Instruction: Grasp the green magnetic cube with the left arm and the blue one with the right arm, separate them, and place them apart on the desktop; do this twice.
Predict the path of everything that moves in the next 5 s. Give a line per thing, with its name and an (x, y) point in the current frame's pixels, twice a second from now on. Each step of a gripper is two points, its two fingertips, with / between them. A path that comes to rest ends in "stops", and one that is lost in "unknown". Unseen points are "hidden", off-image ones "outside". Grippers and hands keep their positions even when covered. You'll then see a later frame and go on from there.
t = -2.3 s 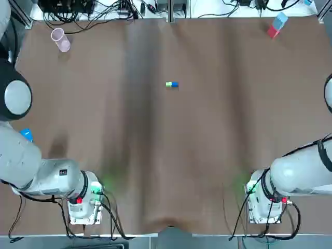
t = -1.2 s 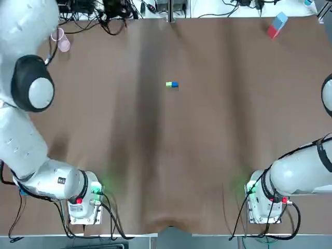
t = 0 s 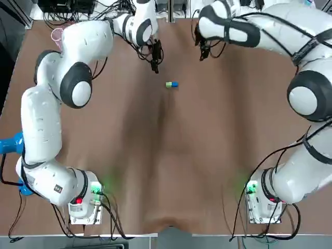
left gripper: (157, 73)/(157, 68) (164, 82)/(164, 77) (163, 88)/(164, 82) (164, 91)/(165, 84) (166, 91)/(167, 84) (167, 90)/(167, 84) (167, 90)/(167, 85) (167, 90)/(167, 85) (167, 90)/(167, 85) (165, 88)/(166, 84) (149, 68)/(149, 64)
right gripper: (201, 61)/(202, 56) (184, 79)/(185, 74) (179, 85)/(180, 79) (175, 92)/(176, 85) (173, 92)/(174, 85) (172, 91)/(173, 85) (172, 90)/(172, 85) (172, 89)/(172, 85) (172, 89)/(172, 85) (174, 88)/(175, 84) (176, 90)/(177, 84)

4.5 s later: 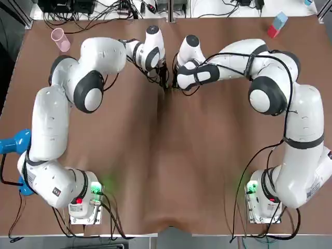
green magnetic cube: (167, 85) hidden (144, 37) (146, 43) (147, 47) hidden hidden hidden hidden hidden hidden
left gripper: (165, 88)/(166, 84) (149, 68)/(149, 64) (142, 48)/(143, 44) (142, 42)/(144, 37) (145, 50)/(146, 44) (158, 68)/(159, 62) (168, 82)/(168, 75) (171, 89)/(172, 82) (173, 91)/(174, 85) (173, 90)/(174, 85) (165, 92)/(166, 88)
right gripper: (174, 88)/(175, 84) (176, 90)/(177, 84) (178, 91)/(179, 84) stops

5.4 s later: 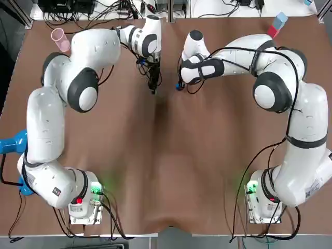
green magnetic cube: (155, 92) (139, 119) (134, 154) (132, 161) stops
left gripper: (154, 94)/(155, 90) (137, 121)/(138, 118) (132, 152)/(135, 151) (136, 129)/(137, 123) (154, 98)/(154, 93) (168, 86)/(168, 81) (175, 88)/(175, 82) (174, 93)/(175, 86) stops
right gripper: (180, 90)/(181, 85) (179, 84)/(181, 78) (191, 73)/(192, 67) (197, 74)/(198, 68) (201, 74)/(202, 69) stops

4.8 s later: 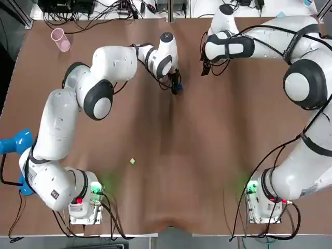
blue magnetic cube: (178, 87) (178, 89) (178, 86) (177, 78) (177, 78) (177, 78) (178, 78) (178, 80) (179, 82) (183, 86) (191, 92)
blue magnetic cube: (181, 87) (181, 89) (181, 86) (181, 78) (181, 78) (181, 78) (183, 80) (186, 88) (190, 96) (196, 112) (205, 141)
left gripper: (175, 94)/(176, 87) (176, 92)/(177, 87) (176, 89)/(177, 84) (176, 81)/(176, 77) (176, 81)/(177, 76) (177, 80)/(177, 76) (177, 81)/(178, 77) (178, 83)/(178, 78) (179, 84)/(179, 80) (182, 88)/(183, 84) (190, 94)/(190, 90)
right gripper: (202, 76)/(203, 70) (202, 76)/(203, 70) (202, 76)/(203, 71) (192, 86)/(193, 80) (188, 84)/(189, 78) (185, 83)/(185, 77) (184, 85)/(184, 79) (187, 92)/(188, 86) (191, 99)/(191, 94) (196, 114)/(197, 109) (205, 142)/(205, 138)

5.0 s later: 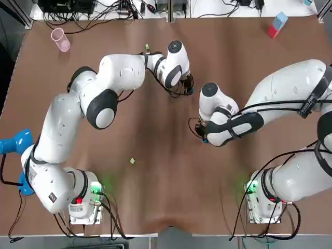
blue magnetic cube: (205, 141) (209, 147) stops
left gripper: (190, 94)/(190, 90) (181, 82)/(182, 77) (154, 48)/(154, 43) (120, 28)/(120, 23) outside outside outside outside outside outside outside
right gripper: (205, 142)/(205, 138) (207, 147)/(208, 143) (203, 139)/(204, 133) (193, 103)/(195, 97) (190, 90)/(191, 84) (191, 92)/(192, 86) (192, 94)/(193, 88) (193, 94)/(193, 90) (192, 88)/(193, 84) (192, 68)/(193, 63) (192, 48)/(193, 43)

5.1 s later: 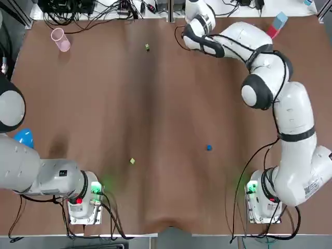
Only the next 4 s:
right gripper: (192, 44)/(193, 39) (200, 42)/(200, 37) (202, 45)/(203, 40) (209, 32)/(210, 26) (228, 5)/(229, 1) outside outside outside outside

